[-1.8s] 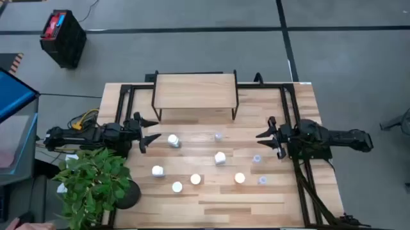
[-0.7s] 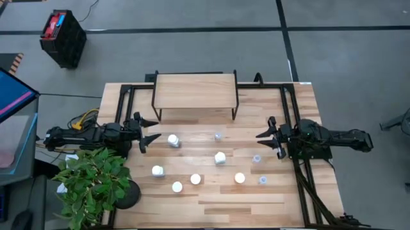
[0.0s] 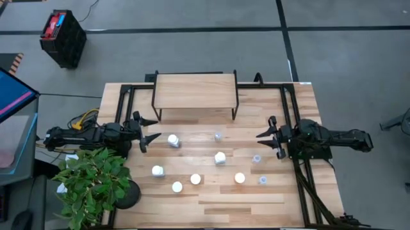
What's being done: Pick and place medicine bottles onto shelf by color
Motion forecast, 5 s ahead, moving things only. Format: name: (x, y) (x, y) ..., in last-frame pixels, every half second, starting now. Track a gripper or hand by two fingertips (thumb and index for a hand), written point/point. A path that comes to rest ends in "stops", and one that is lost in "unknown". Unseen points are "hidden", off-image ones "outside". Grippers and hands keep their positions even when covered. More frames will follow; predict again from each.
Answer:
robot's right gripper: (258, 141)/(256, 136) (266, 125)/(265, 120) (259, 120)/(259, 117) (253, 121)/(253, 117) (247, 128)/(247, 121) (259, 151)/(262, 140) (259, 164)/(258, 152) (266, 159)/(266, 147) (259, 162)/(259, 151) (256, 164)/(257, 153) (256, 162)/(257, 156)

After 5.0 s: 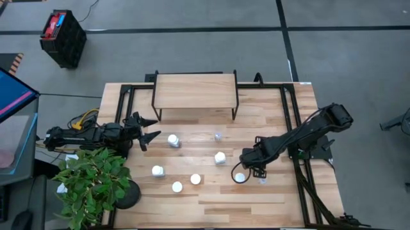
small translucent bottle: hidden hidden (217, 92) (220, 88) (224, 84) stops
robot's right gripper: (256, 162)/(257, 156) (242, 154)/(241, 147) (218, 94)/(219, 88) (221, 76)/(222, 71) (226, 84)/(226, 79) (226, 87)/(226, 82) (224, 88)/(225, 80) (229, 85)/(230, 76) (234, 102)/(236, 92) (268, 150)/(272, 141) (268, 172)/(270, 163)

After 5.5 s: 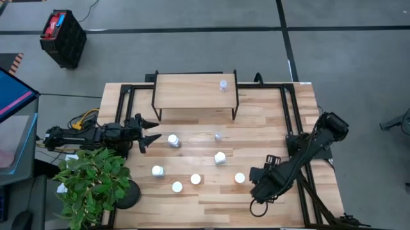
robot's right gripper: (266, 183)/(268, 172) (272, 179)/(275, 168) (265, 185)/(267, 174) (263, 186)/(265, 174) (263, 185)/(265, 174) (262, 182)/(264, 173) (260, 180)/(261, 175) (244, 147)/(244, 141) (229, 107)/(230, 101) (226, 100)/(226, 95) (225, 100)/(226, 93)

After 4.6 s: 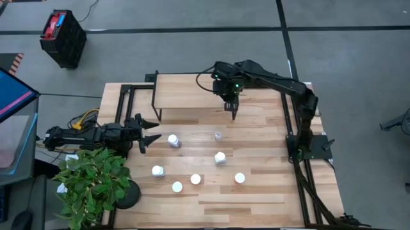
robot's right gripper: (225, 100)/(225, 94) (225, 100)/(226, 92) (220, 94)/(221, 85) (226, 123)/(225, 113) (226, 132)/(226, 122) (219, 138)/(219, 129) (216, 138)/(216, 130) (216, 141)/(216, 133) (217, 140)/(217, 134) (210, 123)/(209, 117) (214, 76)/(215, 70)

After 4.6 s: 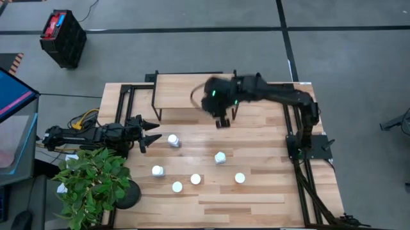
hand on the right: outside outside (242, 208)/(250, 203) (244, 210)/(252, 203) (242, 212)/(250, 205) (240, 213)/(248, 206) (239, 214)/(248, 207) (238, 216)/(249, 208) outside outside outside
robot's right gripper: (208, 113)/(206, 106) (215, 73)/(216, 67) (219, 72)/(220, 67) (223, 74)/(224, 69) (223, 78)/(224, 74) (221, 79)/(222, 74) (221, 80)/(222, 73) (220, 78)/(221, 70) (230, 88)/(231, 80) (234, 96)/(235, 91) (231, 97)/(232, 92)

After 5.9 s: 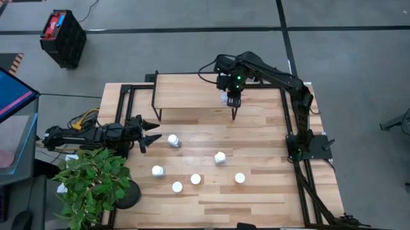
white medicine bottle: (174, 141) (174, 141) (174, 141) (174, 141) (174, 141) (174, 141) (174, 141) (175, 141) (176, 135) (176, 107) (176, 79)
robot's left gripper: (160, 126)/(162, 135) (160, 126)/(162, 135) (156, 125)/(158, 134) (168, 131)/(168, 143) (174, 132)/(171, 143) (175, 132)/(172, 143) (176, 135)/(173, 146) (176, 137)/(175, 143) (179, 135)/(178, 141) (182, 98)/(182, 105) (172, 74)/(174, 80)
robot's right gripper: (231, 99)/(232, 94) (242, 105)/(243, 100) (257, 144)/(257, 139) (257, 157)/(256, 151) (260, 159)/(259, 153) stops

